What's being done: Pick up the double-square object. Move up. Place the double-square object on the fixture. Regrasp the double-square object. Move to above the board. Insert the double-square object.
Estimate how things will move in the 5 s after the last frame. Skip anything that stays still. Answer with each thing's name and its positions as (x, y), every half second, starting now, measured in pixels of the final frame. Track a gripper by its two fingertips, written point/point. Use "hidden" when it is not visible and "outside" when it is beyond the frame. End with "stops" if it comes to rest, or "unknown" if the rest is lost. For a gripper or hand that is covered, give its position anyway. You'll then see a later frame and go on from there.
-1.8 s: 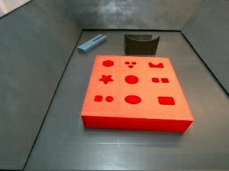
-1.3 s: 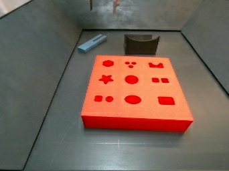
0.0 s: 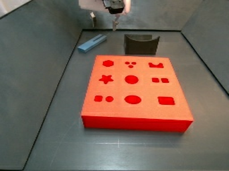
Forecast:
blue double-square peg: (92, 44) (92, 44) (92, 44) (92, 44) (92, 44) (92, 44) (92, 44) (92, 44) (92, 42) (90, 35) (90, 27)
gripper: (114, 30)/(97, 27) (110, 36)/(93, 32) (106, 40)/(90, 36) (105, 40)/(90, 36) (109, 41)/(94, 37) (108, 43)/(94, 39) (104, 42)/(97, 40) (103, 42)/(96, 40) (104, 41)/(97, 39) (103, 33)/(96, 31) (103, 25)/(96, 24)

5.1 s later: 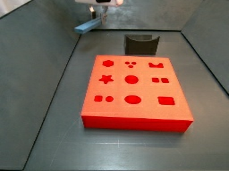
blue double-square peg: (89, 25) (88, 15) (86, 2) (98, 2) (112, 7) (123, 8) (133, 3) (139, 0) (143, 1) (144, 11) (143, 27)
gripper: (103, 23)/(96, 22) (103, 14)/(95, 13) (102, 2)/(94, 1) (110, 2)/(100, 2) (121, 5)/(111, 5) (130, 7)/(120, 7) (137, 2)/(126, 3) (142, 2)/(131, 2) (147, 2)/(137, 2) (146, 21)/(136, 21) (145, 36)/(136, 36)

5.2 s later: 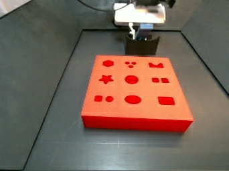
blue double-square peg: (143, 33) (143, 38) stops
gripper: (145, 41)/(136, 41) (151, 41)/(132, 41) (154, 27)/(133, 27) (159, 14)/(136, 12) outside outside outside outside outside outside outside

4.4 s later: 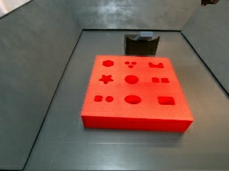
blue double-square peg: (143, 38) (143, 38) (143, 38) (143, 38) hidden (149, 14) (150, 3) hidden hidden hidden (111, 0)
gripper: outside outside (160, 16)/(135, 16) (157, 33)/(134, 34) (149, 40)/(139, 41) (153, 24)/(143, 25) (157, 1)/(146, 2) outside outside outside outside

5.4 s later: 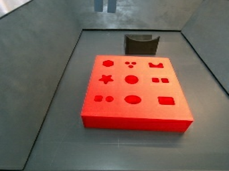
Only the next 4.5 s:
blue double-square peg: (106, 0) (120, 0) (139, 0) (156, 1) (166, 9) (174, 27) (179, 37) (181, 45) (172, 51) (174, 53)
gripper: outside outside outside outside outside (192, 11)/(171, 11) (194, 27)/(175, 26) (195, 40)/(177, 40) (184, 43)/(167, 43) (188, 47)/(171, 47)

